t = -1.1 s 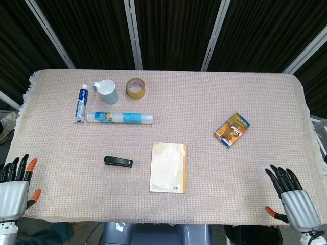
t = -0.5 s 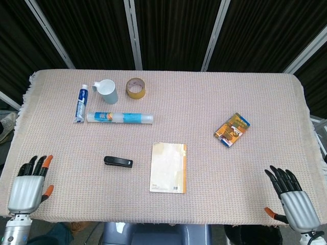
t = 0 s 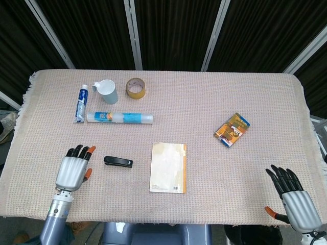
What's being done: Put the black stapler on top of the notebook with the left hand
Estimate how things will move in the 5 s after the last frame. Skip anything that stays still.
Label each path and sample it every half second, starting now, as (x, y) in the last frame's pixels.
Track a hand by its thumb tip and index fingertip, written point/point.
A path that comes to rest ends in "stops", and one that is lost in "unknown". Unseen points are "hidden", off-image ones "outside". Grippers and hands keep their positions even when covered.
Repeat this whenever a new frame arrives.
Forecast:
black stapler: (118, 162) (118, 162) (118, 162) (118, 162) (121, 165) (137, 165) (158, 164) (167, 163) (172, 162) stops
left robot hand: (90, 169)/(95, 146) (107, 169)/(112, 149) (113, 169)/(118, 151) (122, 169)/(125, 154) (126, 170)/(128, 155) (140, 171)/(143, 156) (161, 169)/(167, 154) (171, 168)/(176, 153) (174, 168)/(181, 153) (174, 168)/(181, 152) (170, 168)/(179, 148)
right robot hand: (266, 207)/(266, 169) (268, 208)/(269, 170) (269, 208)/(272, 170) (271, 208)/(274, 170) (270, 209)/(274, 170) (269, 211)/(272, 172) (270, 212)/(273, 172) (272, 210)/(276, 170) (272, 207)/(277, 167) stops

